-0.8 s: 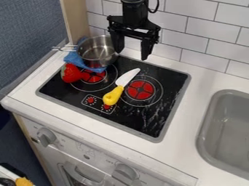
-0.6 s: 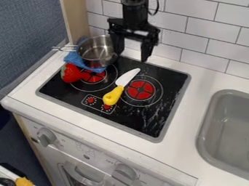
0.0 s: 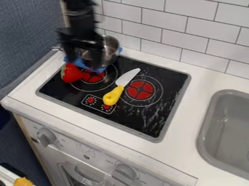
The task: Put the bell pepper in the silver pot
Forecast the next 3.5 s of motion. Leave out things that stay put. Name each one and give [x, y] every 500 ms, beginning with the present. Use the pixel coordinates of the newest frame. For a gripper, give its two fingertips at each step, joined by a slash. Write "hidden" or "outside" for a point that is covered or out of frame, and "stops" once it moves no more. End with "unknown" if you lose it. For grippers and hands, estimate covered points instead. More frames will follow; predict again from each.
red toy strawberry: [71, 73] [70, 73] [73, 73] [75, 73] [86, 51] [95, 47] [94, 50] [93, 52]
black robot gripper: [71, 61]/[96, 68] [53, 70]/[77, 76] [59, 73]/[80, 79] [64, 74]/[83, 79] [75, 53]/[95, 57] [84, 44]/[105, 48] [93, 40]/[116, 45] [103, 35]/[127, 42]

